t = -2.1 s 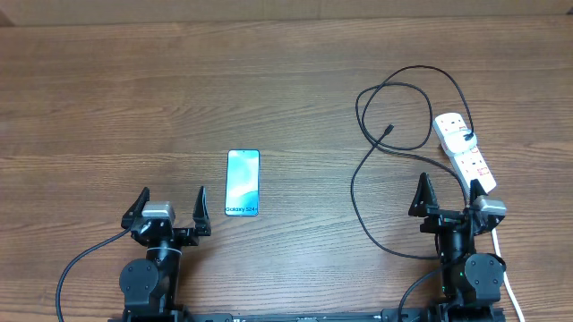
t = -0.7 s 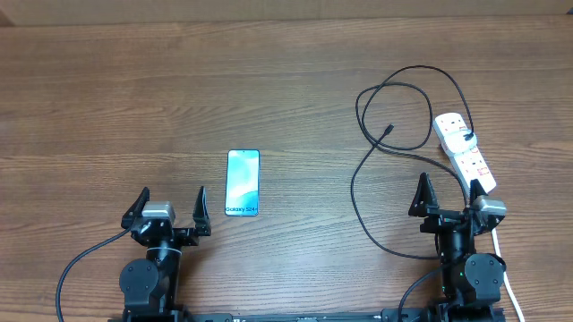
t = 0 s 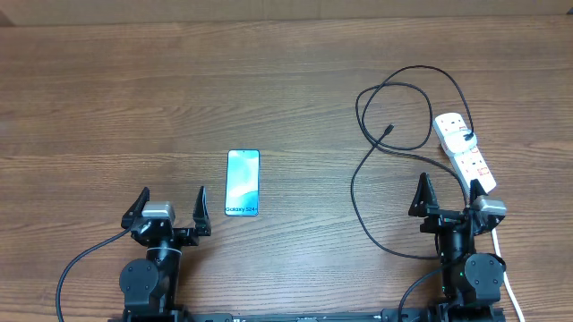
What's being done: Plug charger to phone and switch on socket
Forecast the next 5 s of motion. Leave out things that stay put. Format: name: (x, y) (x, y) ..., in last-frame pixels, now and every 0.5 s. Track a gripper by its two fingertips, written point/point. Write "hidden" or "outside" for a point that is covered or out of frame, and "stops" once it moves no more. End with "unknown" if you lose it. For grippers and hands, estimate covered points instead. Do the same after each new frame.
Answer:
robot's left gripper: (148, 190)/(197, 189) (148, 190)/(197, 189) (148, 190)/(197, 189) (151, 189)/(199, 189) (151, 197)/(200, 198) (150, 178)/(200, 177) (188, 153)/(239, 154) (211, 163)/(258, 165) (218, 175)/(261, 177) (215, 183)/(256, 183) (220, 189)/(259, 188)

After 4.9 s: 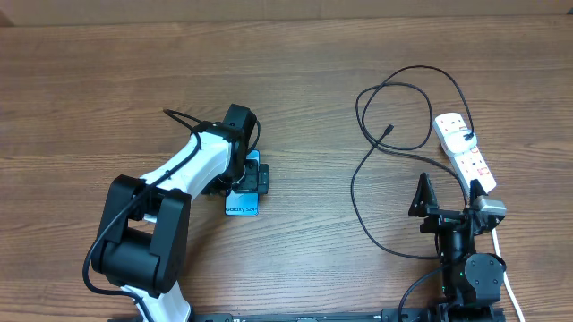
Galaxy smartphone: (243, 182) (243, 182) (243, 182) (243, 182) (243, 182) (250, 182) (281, 185) (303, 186) (316, 177) (319, 173) (322, 166)
robot's left gripper: (219, 190)/(259, 189) (221, 185)/(261, 184) (221, 185)/(260, 183) (221, 186)/(259, 183) (227, 184)/(253, 183) (234, 183)/(259, 180) (271, 190)/(293, 184) (296, 191)/(312, 180) (313, 183)/(321, 169) (314, 183)/(322, 165) (317, 173)/(325, 153)
robot's right gripper: (425, 176)/(472, 181) (424, 176)/(472, 181) (425, 176)/(472, 181) (425, 176)/(472, 181) (425, 176)/(472, 181) (425, 176)/(472, 181) (425, 176)/(472, 181) (425, 176)/(472, 181) (425, 176)/(472, 181) (425, 176)/(472, 181) (413, 179)/(459, 179)

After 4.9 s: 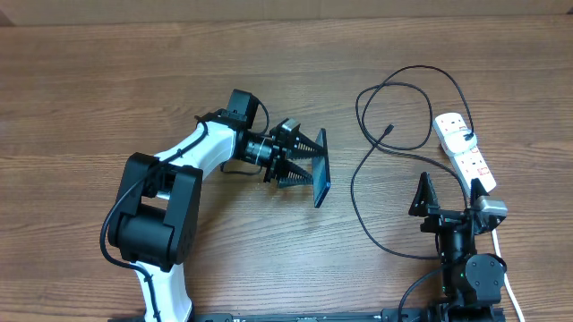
Galaxy smartphone: (321, 168) (325, 158) (325, 158) (326, 158) (326, 157) (326, 157) (326, 156) (325, 156) (325, 156) (324, 154) (320, 154)
robot's left gripper: (316, 176)/(324, 156) (319, 168)/(326, 147) stops
robot's right gripper: (423, 176)/(470, 180) (390, 191)/(429, 185) (386, 198)/(425, 194) (364, 172)/(392, 164) (323, 189)/(366, 183) (318, 178)/(364, 181) (306, 177)/(352, 180) (306, 173)/(335, 173) (312, 173)/(329, 173) (320, 175)/(326, 175) (325, 173)/(325, 173)

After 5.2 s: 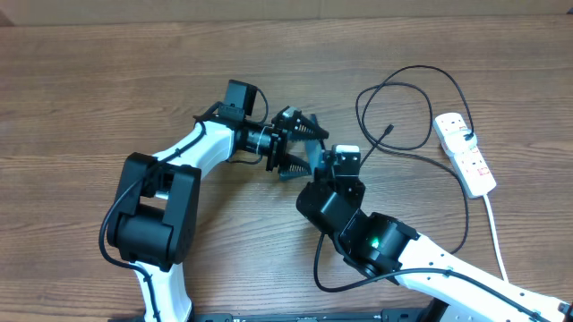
Galaxy smartphone: (318, 154) (359, 163) (399, 172) (364, 164) (331, 162) (305, 168) (280, 179) (259, 192) (249, 199) (245, 203) (242, 206)
robot's left gripper: (317, 170)/(327, 137) (311, 146)/(321, 119) (236, 146)/(257, 119) (162, 207)/(205, 190) (142, 288)/(181, 264) (215, 217)/(229, 200) (232, 208)/(232, 194) (236, 208)/(235, 195) (237, 205)/(235, 191) stops
robot's right gripper: (321, 173)/(321, 173) (331, 161)/(331, 161) (396, 187)/(396, 187) (389, 182)/(389, 182) (324, 179)/(324, 179) (309, 181)/(309, 181) (288, 193)/(288, 193) (269, 207)/(269, 207) (264, 210)/(264, 210) (259, 217)/(259, 217) (255, 220)/(255, 220)

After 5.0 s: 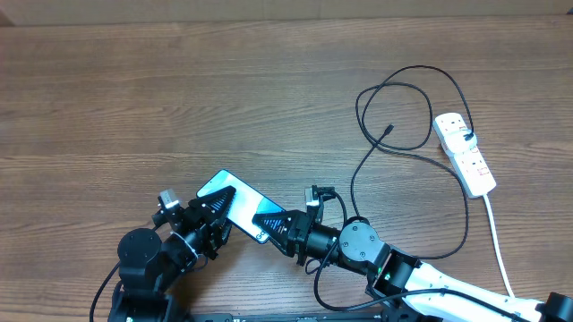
Galaxy smartphone: (242, 206) (240, 207) (240, 207) (237, 214) (242, 211) (258, 204) (265, 208) stops
robot's left gripper: (235, 201)/(232, 191) (237, 200)/(236, 196) (237, 199)/(237, 198) (234, 205)/(234, 204) (235, 210)/(235, 210) (257, 195)/(257, 195) (265, 201)/(265, 201) stops
robot's right gripper: (255, 220)/(255, 220) (254, 222)/(254, 222) (253, 220)/(253, 221) (251, 213)/(258, 233) (296, 183)/(319, 202) (372, 131)/(403, 152) (380, 128)/(399, 139) (381, 131)/(395, 140) (382, 132)/(392, 138) (385, 138)/(393, 142) (383, 141)/(391, 144)

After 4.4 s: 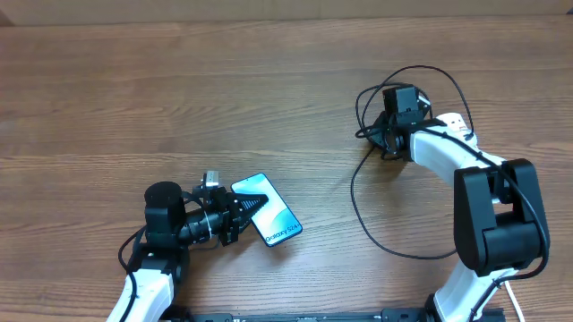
Galaxy smartphone: (267, 209) (267, 209) (267, 209) (267, 207) (265, 194) (253, 151) (261, 155) (268, 153) stops
black charging cable: (407, 154) (408, 155) (408, 157) (408, 159) (406, 161) (401, 177) (392, 184) stops
robot's left gripper: (265, 202)/(265, 202) (265, 202)/(265, 202) (265, 202)/(265, 202) (266, 199)/(266, 199) (262, 187)/(262, 187) (256, 143)/(256, 143) (264, 146)/(264, 146) (273, 143)/(273, 143) stops
robot's right gripper: (385, 137)/(392, 141) (384, 140)/(392, 144) (383, 144)/(387, 146) (379, 142)/(379, 142) (370, 142)/(370, 142) (339, 210)/(339, 210) (300, 239)/(300, 239) (294, 232)/(294, 232) (292, 231)/(292, 231) stops

